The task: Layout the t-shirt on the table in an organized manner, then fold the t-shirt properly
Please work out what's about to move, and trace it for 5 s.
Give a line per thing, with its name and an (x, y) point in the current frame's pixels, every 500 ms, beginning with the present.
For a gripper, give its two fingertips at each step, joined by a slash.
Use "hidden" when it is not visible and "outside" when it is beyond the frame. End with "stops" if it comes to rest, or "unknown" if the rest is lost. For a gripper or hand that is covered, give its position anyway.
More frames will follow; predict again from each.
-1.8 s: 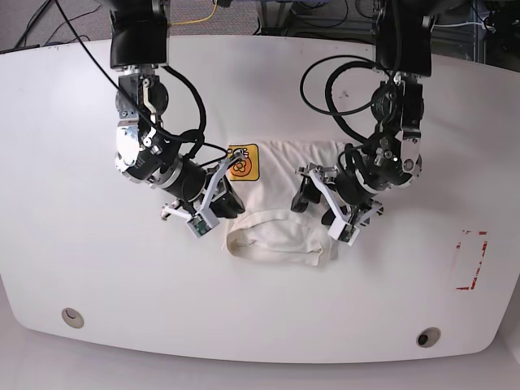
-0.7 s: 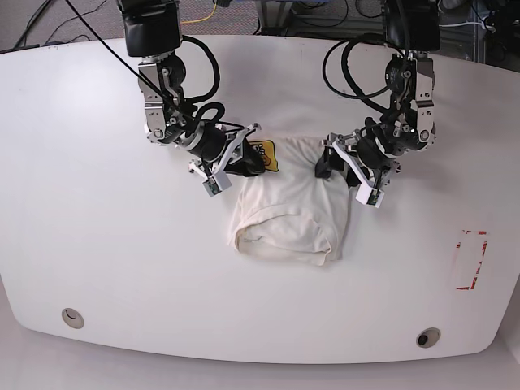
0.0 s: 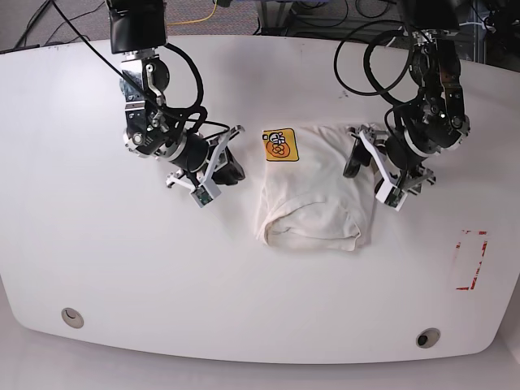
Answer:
white t-shirt with yellow print: (318, 186) (318, 186) (318, 186) (339, 183) (392, 172) (453, 155) (476, 148) (476, 148) (483, 148) (496, 142) (496, 142)
robot's left gripper: (373, 193)/(347, 180) (330, 252)/(301, 239) (291, 231)/(262, 221) (322, 209)/(294, 202) (387, 193)/(360, 188) (450, 175)/(425, 170) (474, 168)/(449, 160) (440, 157)/(414, 148) (468, 141)/(443, 135) (496, 119)/(473, 116) (467, 157)/(440, 149)
robot's right gripper: (241, 177)/(236, 180) (232, 203)/(227, 208) (187, 211)/(181, 214) (178, 209)/(172, 212) (179, 209)/(172, 212) (180, 205)/(174, 208) (183, 205)/(177, 208) (189, 205)/(183, 209) (193, 196)/(187, 200) stops

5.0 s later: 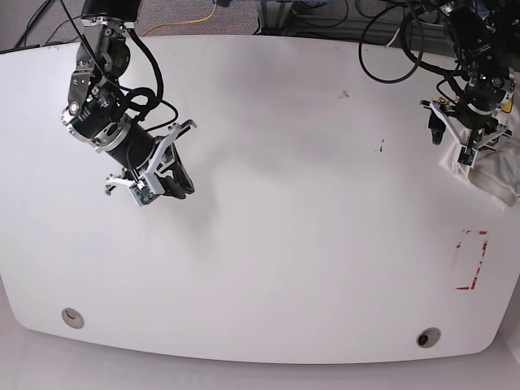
white t-shirt with yellow print: (496, 142) (496, 142) (497, 141) (500, 137) (503, 134) (507, 130) (510, 127) stops
robot's left gripper: (467, 157)/(440, 149) (506, 195)/(479, 190) (512, 214)/(487, 210) (500, 188)/(478, 188) (511, 181)/(489, 182) outside/(503, 176) outside/(513, 197) (474, 244)/(445, 237) (407, 213)/(376, 200) (390, 153)/(360, 141) (377, 66)/(348, 55)
robot's right gripper: (190, 194)/(184, 198) (189, 193)/(183, 197) (190, 188)/(184, 192) (190, 187)/(184, 191) (190, 182)/(185, 186) (190, 182)/(185, 186) (187, 200)/(181, 204) (184, 228)/(178, 232) (139, 204)/(133, 206) (127, 147)/(121, 148) (134, 76)/(128, 77)

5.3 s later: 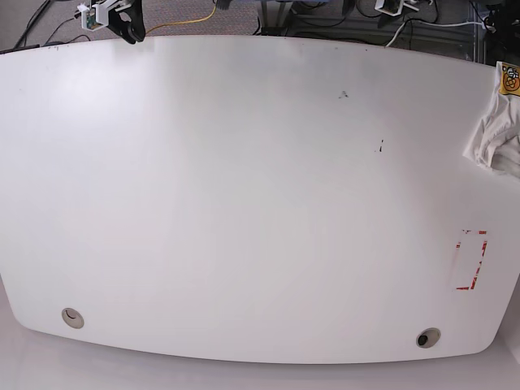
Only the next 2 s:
robot's left gripper: (377, 23)/(348, 12) outside outside outside (367, 0)/outside
robot's right gripper: (137, 42)/(131, 44) outside outside outside outside

